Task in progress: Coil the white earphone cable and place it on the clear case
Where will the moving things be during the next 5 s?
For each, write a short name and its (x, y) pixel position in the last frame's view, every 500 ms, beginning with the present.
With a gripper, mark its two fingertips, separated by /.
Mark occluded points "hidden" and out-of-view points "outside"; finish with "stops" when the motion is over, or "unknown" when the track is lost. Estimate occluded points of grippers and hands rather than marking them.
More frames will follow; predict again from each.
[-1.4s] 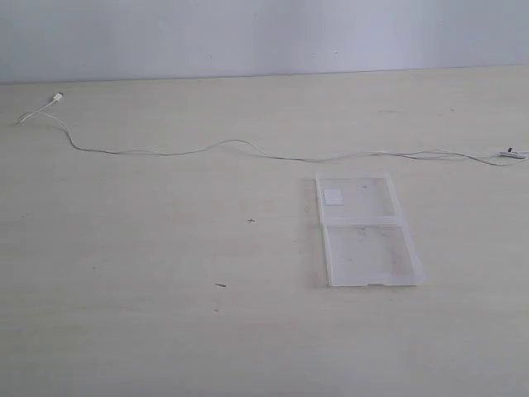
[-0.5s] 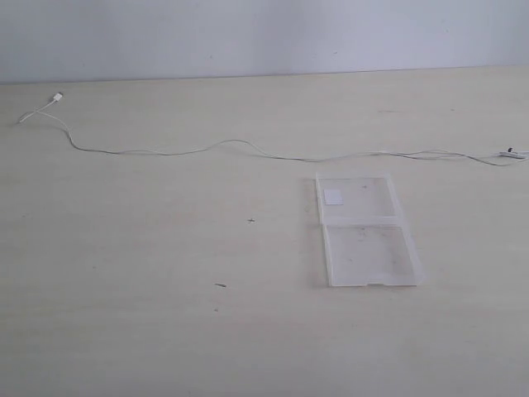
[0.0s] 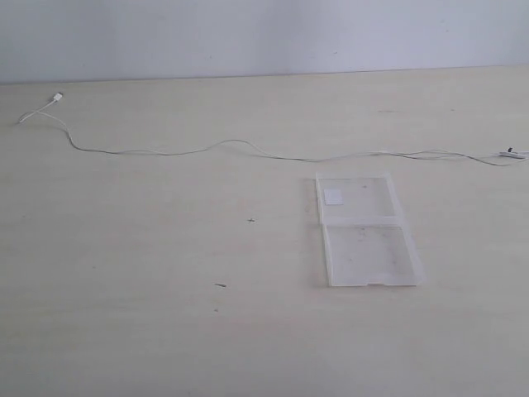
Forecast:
right gripper: outside outside outside outside outside outside (259, 151)/(264, 146) (254, 157)/(258, 151) (249, 161)/(252, 154) (246, 162)/(250, 157) (248, 164)/(250, 162)

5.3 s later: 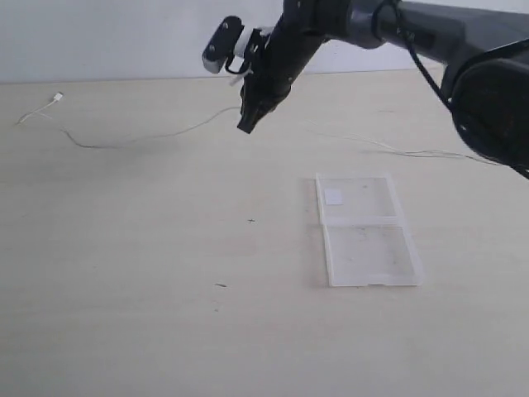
white earphone cable: (269, 131) (323, 114) (359, 109) (368, 123) (378, 136) (350, 132) (322, 128) (323, 124) (324, 120) (335, 127) (353, 141)

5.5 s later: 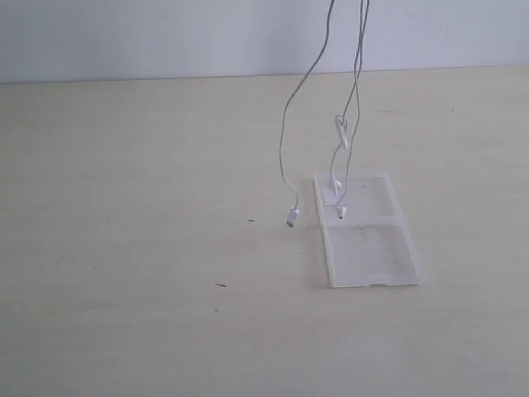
white earphone cable: (329, 119) (342, 132) (348, 138) (330, 123) (333, 135) (344, 128) (341, 125) (337, 123) (333, 125) (313, 126) (263, 114)
left gripper: outside outside (326, 30)/(291, 3) (401, 25)/(359, 0) (409, 22)/(371, 4) (402, 50)/(366, 20) (397, 45)/(371, 24) (391, 40)/(376, 27) (385, 38)/(381, 33) (361, 23)/(357, 20) outside

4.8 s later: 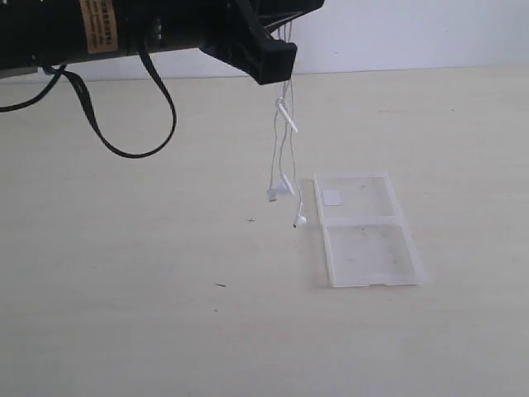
white earphone cable: (284, 120) (253, 103) (221, 91) (172, 93) (169, 93) (165, 93) (181, 98) (171, 92) (196, 100) (193, 98) (200, 99)
right gripper: outside outside (372, 47)/(375, 42) (320, 42)/(326, 25) (272, 83)/(291, 50) (233, 92)/(248, 54) (217, 99)/(231, 61) (190, 116)/(204, 75) (183, 121)/(201, 81) (185, 118)/(205, 81) (184, 115)/(204, 80)

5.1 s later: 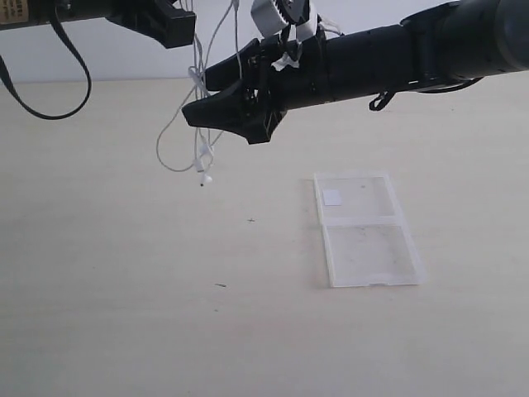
white earphone cable: (201, 99) (206, 101) (209, 101) (214, 96) (220, 88) (229, 98) (236, 89) (255, 63) (276, 55) (305, 64) (339, 74)
right gripper: (184, 114)/(203, 80) (177, 112)/(189, 87) (183, 107)/(189, 95) (191, 99)/(194, 95) (201, 94)/(204, 91) (221, 126)/(224, 122) (236, 115)/(238, 111) (263, 79)/(266, 75) (284, 57)/(288, 53) (314, 56)/(318, 53) (353, 60)/(357, 58)

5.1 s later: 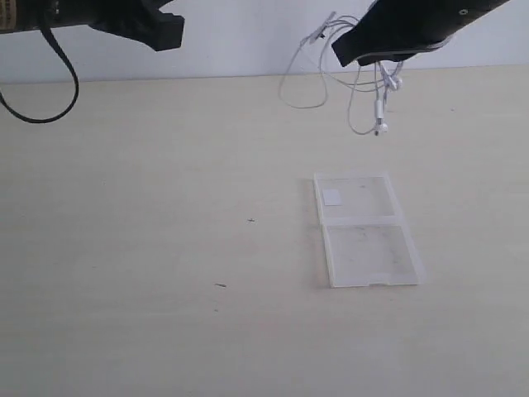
white earphone cable: (345, 76) (383, 137) (383, 170) (372, 195) (366, 216) (364, 225) (364, 229) (365, 233) (368, 237) (371, 238) (372, 238)
right gripper: (360, 61)/(365, 60) (386, 118)/(391, 117) (379, 154)/(385, 154) (364, 183)/(369, 182) (355, 209)/(362, 208) (352, 221)/(359, 220) (351, 227)/(368, 227) (350, 236)/(384, 236) (353, 222)/(390, 223) (359, 224)/(397, 225) (363, 227)/(402, 227)

